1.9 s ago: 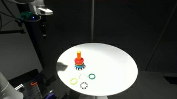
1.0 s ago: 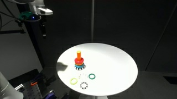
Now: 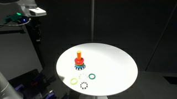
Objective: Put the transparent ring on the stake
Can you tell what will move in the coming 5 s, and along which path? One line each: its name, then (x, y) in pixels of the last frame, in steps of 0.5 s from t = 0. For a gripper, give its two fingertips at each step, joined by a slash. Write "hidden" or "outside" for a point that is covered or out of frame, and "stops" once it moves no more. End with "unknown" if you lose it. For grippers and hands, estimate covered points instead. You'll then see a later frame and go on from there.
gripper: (39, 44)/(40, 39) (45, 46)/(45, 41) (52, 51)/(51, 44) (58, 56)/(57, 49) (59, 57)/(58, 50) (66, 64)/(65, 56) (74, 70)/(70, 63) (78, 74)/(73, 66) (78, 74)/(73, 67) (82, 77)/(77, 69) (87, 79)/(82, 72)

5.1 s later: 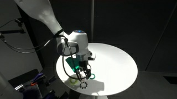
transparent ring with beads: (83, 77) (82, 77) (81, 77) (81, 77) (81, 77) (81, 77) (82, 77) (82, 77) (84, 76) (86, 75) (86, 75)
gripper: (87, 79)/(82, 72) (87, 78)/(82, 71) (86, 79)/(81, 72) (86, 79)/(80, 73) (86, 78)/(80, 73) (86, 79)/(80, 73) (86, 79)/(80, 74) (87, 80)/(81, 74) (88, 77)/(83, 71) (90, 71)/(84, 66) (90, 69)/(84, 64)

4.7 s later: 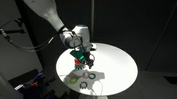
transparent ring with beads: (86, 75) (86, 75) (86, 75) (86, 75) (86, 75) (86, 75) (86, 75) (86, 75) (87, 72) (89, 69) (90, 62)
gripper: (90, 69)/(84, 64) (90, 70)/(84, 65) (90, 74)/(84, 68) (90, 77)/(85, 71) (90, 77)/(86, 71) (90, 77)/(86, 71) (90, 77)/(86, 71) (90, 77)/(86, 72) (90, 77)/(86, 72) (93, 73)/(89, 67) (96, 66)/(91, 61)

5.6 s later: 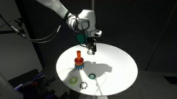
transparent ring with beads: (91, 52) (88, 49) (85, 46) (83, 47) (80, 48) (79, 50) (78, 51) (79, 51) stops
gripper: (93, 55)/(90, 50) (90, 50)/(87, 45) (87, 48)/(84, 44) (84, 47)/(81, 43) (82, 51)/(79, 46) (81, 53)/(78, 48) (81, 54)/(77, 50) (83, 54)/(80, 50) stops

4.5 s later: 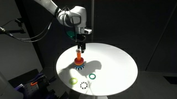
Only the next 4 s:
transparent ring with beads: (80, 51) (79, 51) (79, 51) (78, 51) (78, 52) (79, 55) (80, 59) stops
gripper: (82, 53)/(79, 49) (82, 53)/(79, 49) (81, 53)/(78, 49) (80, 54)/(77, 49) (80, 55)/(77, 50) (80, 56)/(77, 51) (80, 56)/(77, 51) (77, 54)/(74, 49) (76, 51)/(72, 47)

